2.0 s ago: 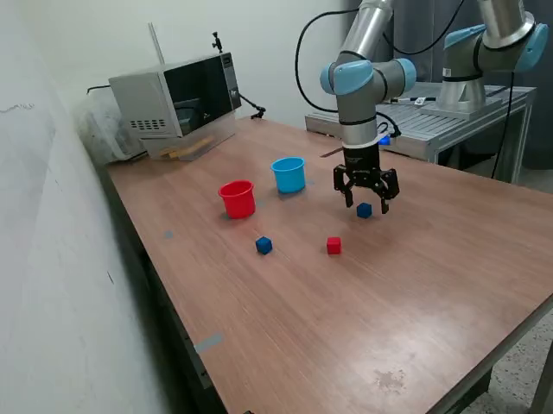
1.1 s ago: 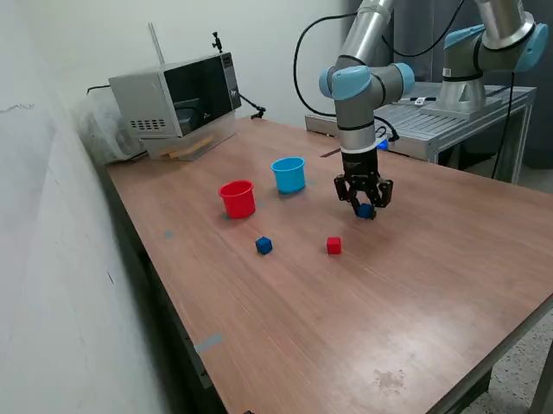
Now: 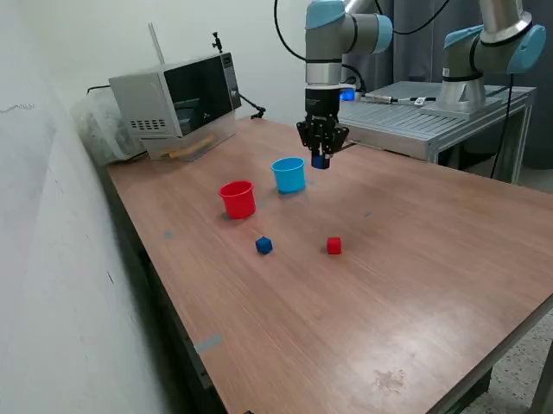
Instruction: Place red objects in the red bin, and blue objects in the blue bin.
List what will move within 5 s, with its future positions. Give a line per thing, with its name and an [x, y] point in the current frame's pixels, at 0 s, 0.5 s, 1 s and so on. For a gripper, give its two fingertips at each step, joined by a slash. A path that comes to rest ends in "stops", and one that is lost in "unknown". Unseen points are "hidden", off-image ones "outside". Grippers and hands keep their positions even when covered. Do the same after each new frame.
blue cube: [320, 161] [278, 155] [262, 152] [270, 146] [281, 141] [297, 140] [312, 142] [308, 144] [297, 147] [286, 149] [282, 148]
gripper: [319, 167]/[319, 167] [278, 159]/[278, 159] [262, 156]/[262, 156] [266, 150]/[266, 150] [281, 144]/[281, 144] [297, 143]/[297, 143] [314, 148]/[314, 148] [312, 149]/[312, 149] [298, 151]/[298, 151] [286, 153]/[286, 153] [281, 152]/[281, 152]

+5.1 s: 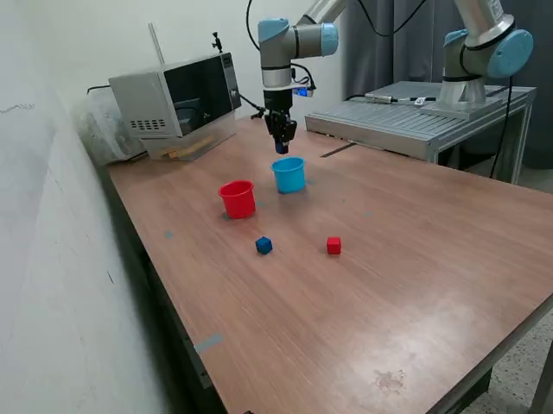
gripper: [282, 152]/[282, 152] [285, 150]/[285, 150] [290, 149]/[290, 149] [288, 142]/[297, 147] [289, 138]/[306, 146] [291, 116]/[307, 124] [303, 86]/[318, 92] [324, 84]/[345, 89] [357, 87]/[391, 85] [363, 110]/[402, 105] [336, 154]/[374, 152]

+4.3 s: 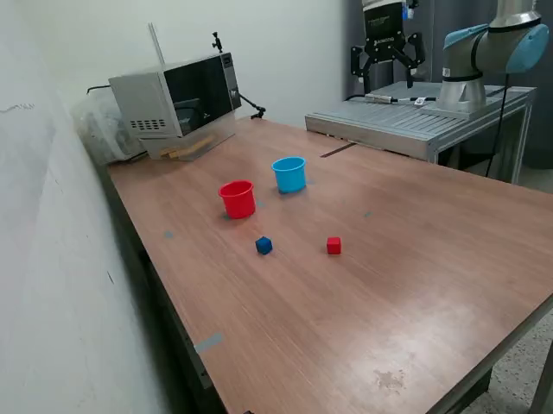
red cube: [334, 246] [334, 246] [334, 246] [334, 246] [334, 246] [334, 246] [334, 245] [317, 254] stops
gripper: [369, 93]/[408, 87] [345, 139]/[383, 138] [325, 171]/[365, 166] [327, 203]/[369, 194] [330, 222]/[373, 214] [331, 230]/[374, 224] [339, 242]/[381, 236] [321, 246]/[364, 242] [310, 242]/[353, 241] [306, 246]/[349, 244] [302, 255]/[345, 254]

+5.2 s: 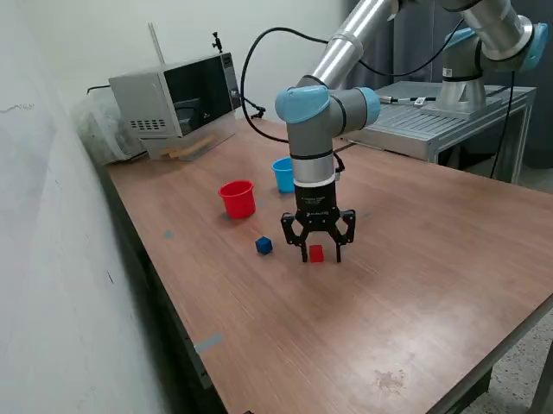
red cube: [316, 254] [313, 236] [311, 219] [269, 196] [220, 186] [202, 176] [200, 158] [213, 154] [235, 164] [244, 170] [245, 173]
gripper: [314, 259]/[332, 259] [319, 256]/[319, 256] [314, 225]/[314, 225] [272, 197]/[272, 197] [216, 188]/[216, 188] [201, 179]/[201, 179] [197, 156]/[197, 156] [213, 154]/[213, 154] [239, 169]/[239, 169] [246, 174]/[246, 174] [248, 177]/[248, 177]

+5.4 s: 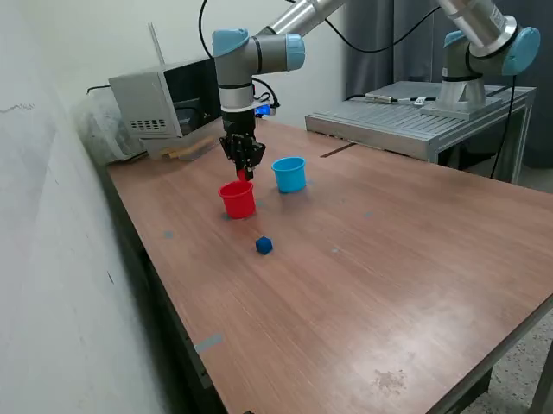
red cube: [244, 174] [238, 176] [233, 178] [230, 177] [232, 184] hidden hidden hidden hidden hidden hidden
gripper: [245, 177]/[245, 177] [239, 179]/[239, 179] [234, 181]/[234, 181] [230, 179]/[230, 179] [231, 180]/[231, 180] [220, 169]/[242, 178] [248, 172]/[276, 179] [269, 161]/[302, 168] [266, 162]/[299, 168] [239, 187]/[270, 196] [231, 211]/[261, 222]

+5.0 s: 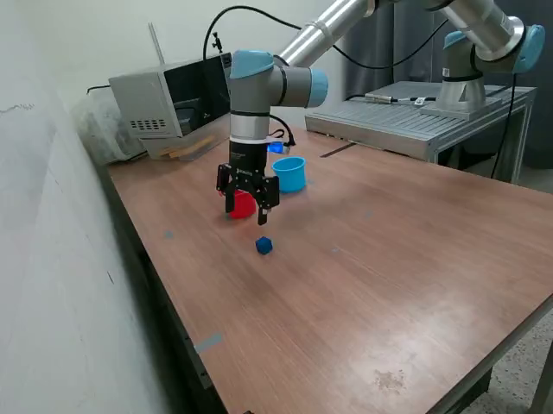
blue cube: [264, 245] [264, 245] [264, 245] [264, 245] [264, 245] [264, 245] [264, 245] [263, 245] [262, 244] [251, 210] [252, 171]
gripper: [231, 211]/[261, 222] [246, 226]/[278, 238] [260, 232]/[291, 244] [262, 232]/[293, 244] [256, 231]/[288, 242] [254, 236]/[285, 248] [252, 241]/[283, 253] [266, 254]/[266, 254] [263, 249]/[263, 249] [251, 217]/[251, 217] [253, 178]/[253, 178]

